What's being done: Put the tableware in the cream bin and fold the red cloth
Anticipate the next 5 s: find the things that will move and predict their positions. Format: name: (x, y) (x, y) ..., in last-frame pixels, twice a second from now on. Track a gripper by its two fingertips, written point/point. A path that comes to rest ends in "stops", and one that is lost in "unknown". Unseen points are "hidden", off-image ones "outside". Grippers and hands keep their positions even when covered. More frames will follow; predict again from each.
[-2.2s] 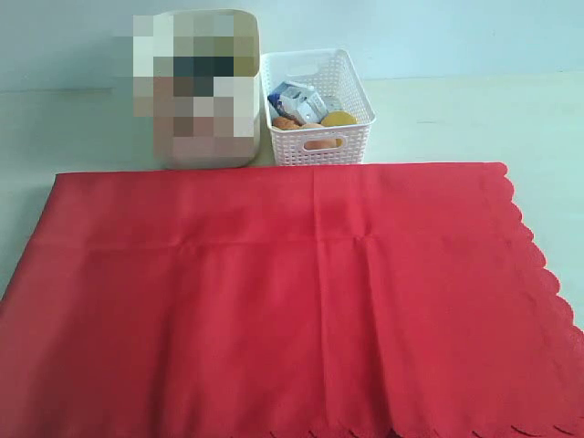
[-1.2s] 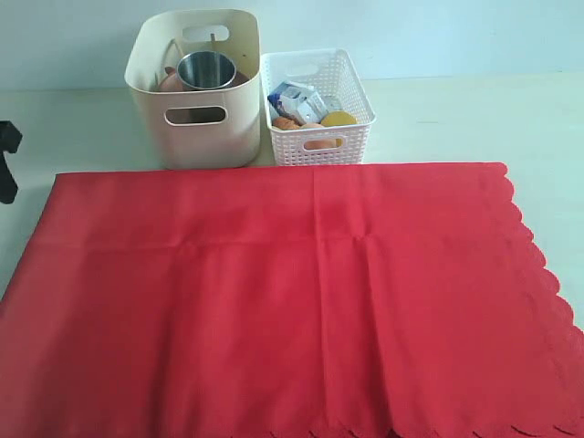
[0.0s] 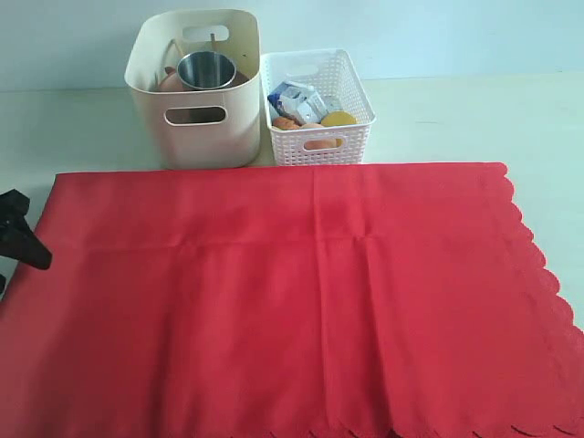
red cloth: (290, 305) (290, 305) (290, 305) (290, 306) (275, 305) (252, 299) (237, 292) (234, 288) (237, 291) (244, 293) (248, 292)
robot's left gripper: (9, 285)/(54, 262) (41, 288)/(79, 265) (56, 290)/(82, 273) (75, 295)/(76, 294) (48, 282)/(50, 281) (16, 241)/(19, 240) (10, 194)/(12, 193) (22, 172)/(24, 171) (31, 180)/(33, 178) (97, 200)/(99, 199) (102, 174)/(104, 173)
robot's right gripper: outside outside outside outside outside outside outside outside outside (477, 219)/(477, 219) (431, 278)/(432, 278)

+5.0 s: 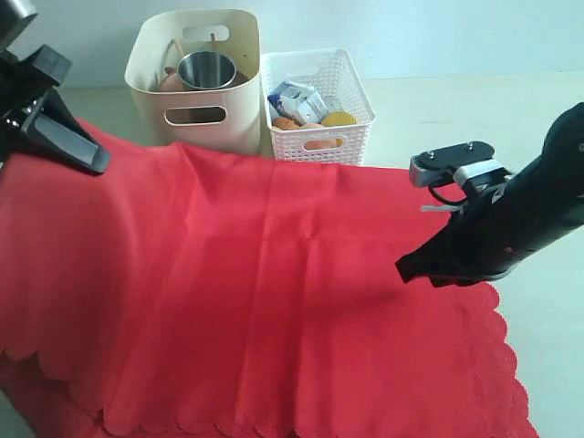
red cloth: (248, 292) (289, 300) (330, 308) (363, 314) (364, 315) (364, 316) (365, 316) (365, 309) stops
robot's left gripper: (102, 174)/(104, 173) (211, 169)/(213, 169) (361, 197)/(364, 196) (382, 216)/(415, 203) (347, 260)/(404, 280) (268, 209)/(327, 230) (341, 269)/(399, 245) (400, 124)/(437, 65) (275, 240)/(323, 246) (319, 306)/(373, 320) (405, 311)/(478, 344)
robot's right gripper: (431, 278)/(432, 278) (428, 291)/(429, 291) (428, 290)/(428, 290) (452, 258)/(453, 258) (581, 174)/(582, 174) outside outside (539, 198)/(539, 198) (487, 221)/(488, 221) (490, 226)/(490, 226) (511, 216)/(511, 216)

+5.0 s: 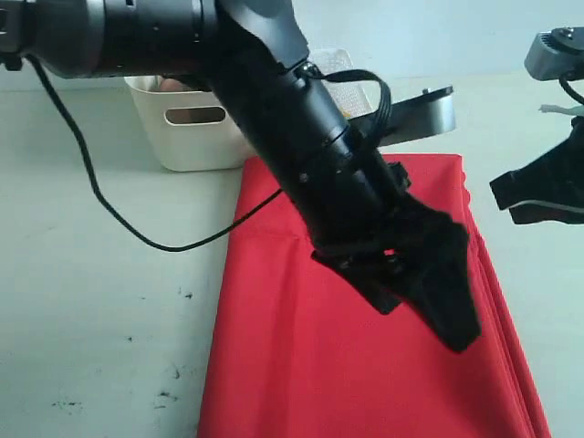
red cloth: (365, 308) (365, 308) (376, 309) (394, 310) (485, 307) (558, 287) (523, 222) (509, 198) (504, 187) (497, 173) (477, 154)
robot's left gripper: (405, 311)/(478, 344) (213, 257)/(215, 258) (92, 145)/(93, 145) outside outside stops
robot's right gripper: (511, 216)/(511, 216) (396, 267)/(396, 267) (363, 262)/(363, 262) (406, 274)/(407, 274) (494, 280)/(494, 280) (561, 263)/(561, 263) (521, 199)/(522, 199) (504, 151)/(504, 151) (443, 171)/(443, 171) (432, 158)/(432, 158) (418, 131)/(418, 131)

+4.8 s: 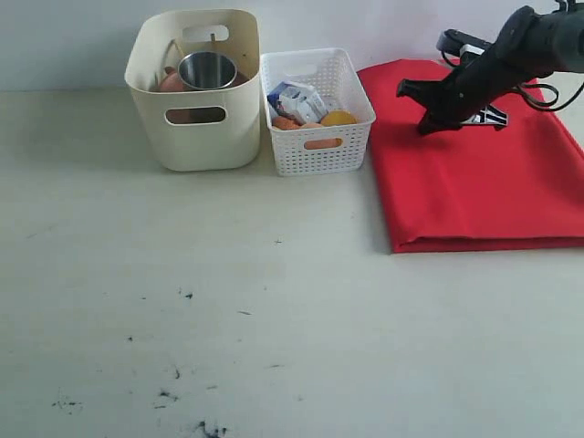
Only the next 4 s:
robot's right gripper: (421, 138)/(422, 138) (419, 127)/(419, 127) outside outside outside outside outside outside outside

